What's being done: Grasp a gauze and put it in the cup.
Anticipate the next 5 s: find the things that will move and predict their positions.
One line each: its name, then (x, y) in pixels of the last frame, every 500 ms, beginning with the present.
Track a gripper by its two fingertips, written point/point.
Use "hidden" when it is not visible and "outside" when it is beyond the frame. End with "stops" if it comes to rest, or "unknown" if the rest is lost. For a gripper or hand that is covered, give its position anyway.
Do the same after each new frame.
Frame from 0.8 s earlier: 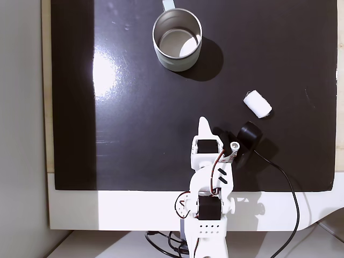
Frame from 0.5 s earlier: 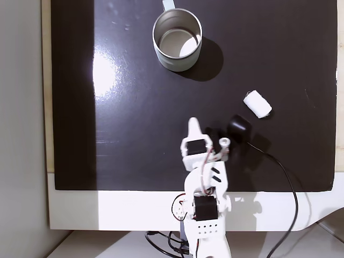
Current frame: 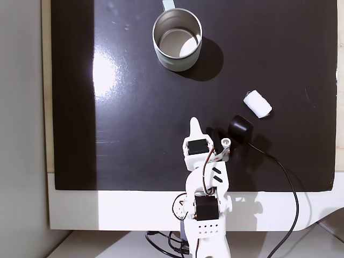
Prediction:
white gauze roll: (257, 104) (257, 104) (257, 104) (257, 104) (257, 105) (255, 107) (245, 102) (231, 91) (195, 51) hidden hidden
gripper: (198, 118)/(198, 118) (231, 119)/(231, 119) (250, 114)/(258, 104) (255, 112)/(271, 95) (248, 114)/(263, 98) (249, 115)/(252, 112) (252, 111)/(255, 108) (238, 100)/(241, 96) (203, 55)/(205, 50) (176, 47)/(177, 42) (174, 46)/(179, 22)

